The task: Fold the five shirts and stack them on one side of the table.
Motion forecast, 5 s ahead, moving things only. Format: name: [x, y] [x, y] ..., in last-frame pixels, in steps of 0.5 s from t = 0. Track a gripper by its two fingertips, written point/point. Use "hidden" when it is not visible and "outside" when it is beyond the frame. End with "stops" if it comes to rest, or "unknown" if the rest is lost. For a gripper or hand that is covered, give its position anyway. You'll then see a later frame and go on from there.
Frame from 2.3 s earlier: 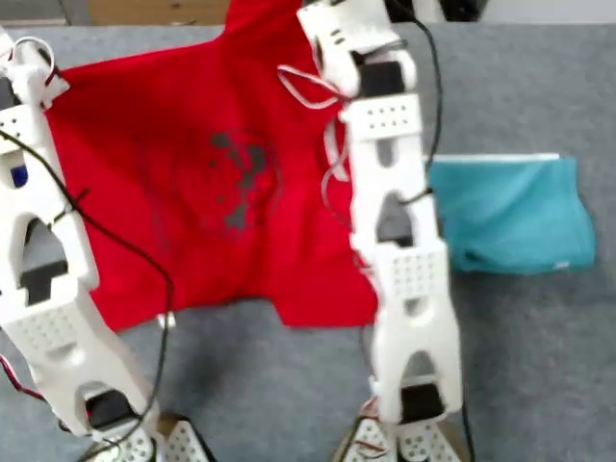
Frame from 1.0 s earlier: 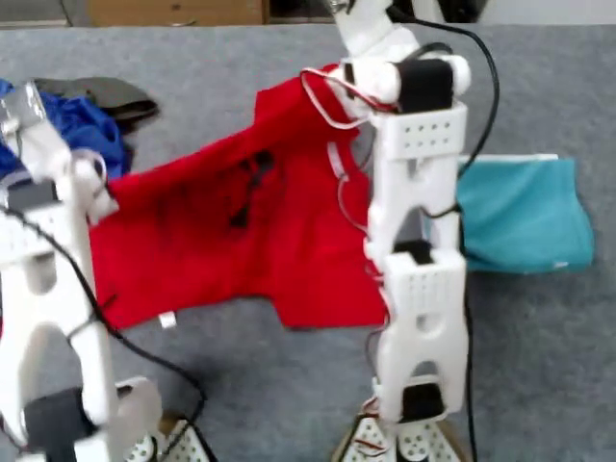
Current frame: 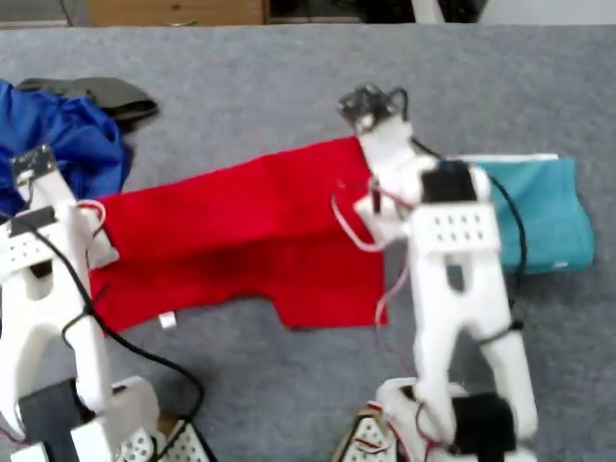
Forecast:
red T-shirt: [244, 238] [243, 240] [243, 241] [243, 242] [243, 242] [236, 210] [233, 185] [233, 182] [239, 201] [244, 220] [245, 226]
left gripper: [99, 260]/[105, 258] [104, 285]/[110, 284] [107, 296]/[113, 294] [104, 273]/[110, 271] [100, 233]/[106, 231] [74, 147]/[80, 145] [62, 106]/[68, 104] [67, 108]/[72, 107] [84, 149]/[90, 147] [101, 189]/[107, 187] [100, 221]/[105, 219]
right gripper: [378, 221]/[372, 223] [381, 272]/[375, 274] [381, 296]/[375, 298] [378, 278]/[373, 280] [373, 236]/[368, 238] [357, 114]/[351, 115] [343, 65]/[337, 67] [337, 57]/[332, 59] [339, 93]/[333, 95] [340, 128]/[334, 130] [343, 167]/[337, 169]

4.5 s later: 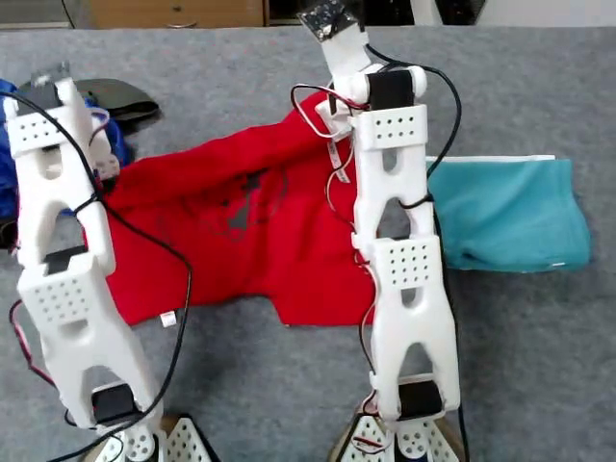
red T-shirt: [244, 220] [245, 226] [245, 231] [244, 236] [244, 240] stops
left gripper: [101, 189]/[107, 187] [100, 221]/[105, 219] [101, 245]/[107, 243] [105, 263]/[111, 261] [107, 276]/[112, 274] [103, 274]/[109, 272] [108, 296]/[113, 294] [106, 305]/[111, 303] [104, 311]/[110, 309] [104, 313]/[115, 310] [99, 310]/[119, 305]
right gripper: [340, 128]/[334, 130] [343, 167]/[337, 169] [349, 208]/[343, 210] [358, 249]/[353, 251] [366, 283]/[360, 285] [369, 284]/[363, 286] [377, 280]/[371, 282] [378, 283]/[372, 285] [371, 296]/[366, 298] [369, 303]/[362, 305] [370, 306]/[360, 311]

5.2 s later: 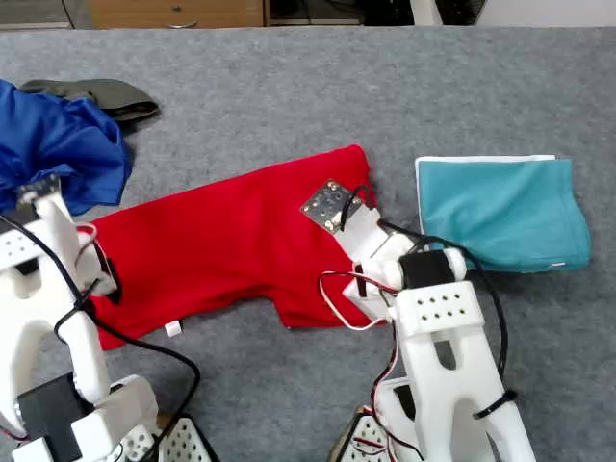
left gripper: [96, 308]/[119, 302] [87, 283]/[106, 277] [77, 259]/[92, 252] [71, 242]/[86, 235] [71, 235]/[86, 228] [66, 244]/[80, 238] [51, 223]/[65, 217] [77, 278]/[92, 272] [89, 303]/[104, 296] [95, 314]/[110, 308] [102, 325]/[116, 320]
right gripper: [371, 307]/[360, 313] [356, 245]/[346, 249] [342, 183]/[331, 186] [352, 158]/[341, 161] [352, 158]/[342, 161] [354, 167]/[344, 170] [352, 131]/[341, 134] [345, 148]/[334, 153] [355, 181]/[344, 186] [369, 214]/[358, 219] [383, 247]/[372, 251]

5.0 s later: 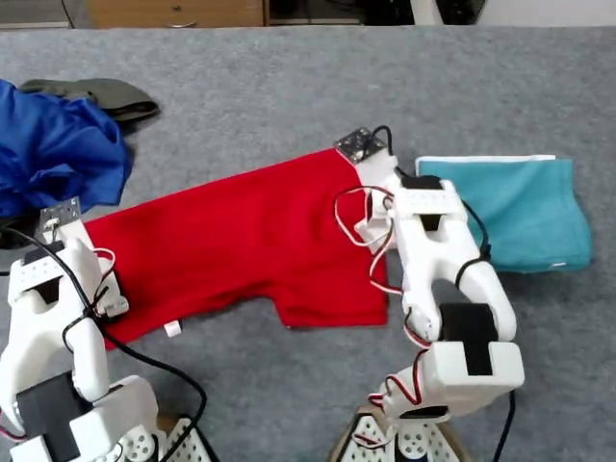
left gripper: [102, 325]/[116, 320] [107, 329]/[121, 325] [111, 334]/[125, 329] [115, 338]/[130, 334] [115, 338]/[130, 334] [115, 338]/[130, 334] [113, 338]/[128, 334] [101, 339]/[115, 333] [88, 343]/[105, 335] [83, 284]/[103, 274] [77, 258]/[96, 248]
right gripper: [383, 247]/[372, 251] [359, 276]/[350, 280] [336, 304]/[327, 310] [312, 333]/[304, 339] [305, 323]/[298, 328] [299, 331]/[292, 336] [303, 328]/[296, 333] [347, 263]/[338, 268] [384, 217]/[374, 221] [373, 186]/[364, 190] [368, 170]/[358, 174]

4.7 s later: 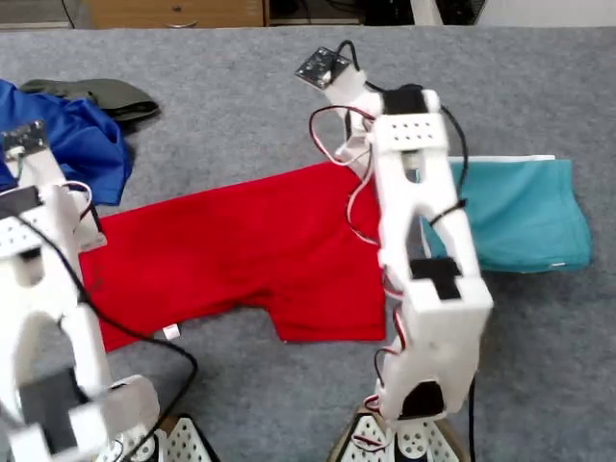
left gripper: [82, 258]/[103, 247] [75, 257]/[92, 249] [66, 252]/[80, 246] [63, 247]/[76, 240] [66, 248]/[80, 242] [57, 239]/[71, 232] [56, 241]/[70, 233] [73, 264]/[85, 254] stops
right gripper: [368, 173]/[358, 178] [369, 167]/[359, 171] [371, 162]/[361, 165] [371, 178]/[361, 181] [375, 202]/[364, 205] [381, 194]/[371, 198] [378, 227]/[370, 233] [368, 306]/[363, 315] [353, 326]/[349, 335] [351, 331]/[347, 340] [350, 333]/[347, 342]

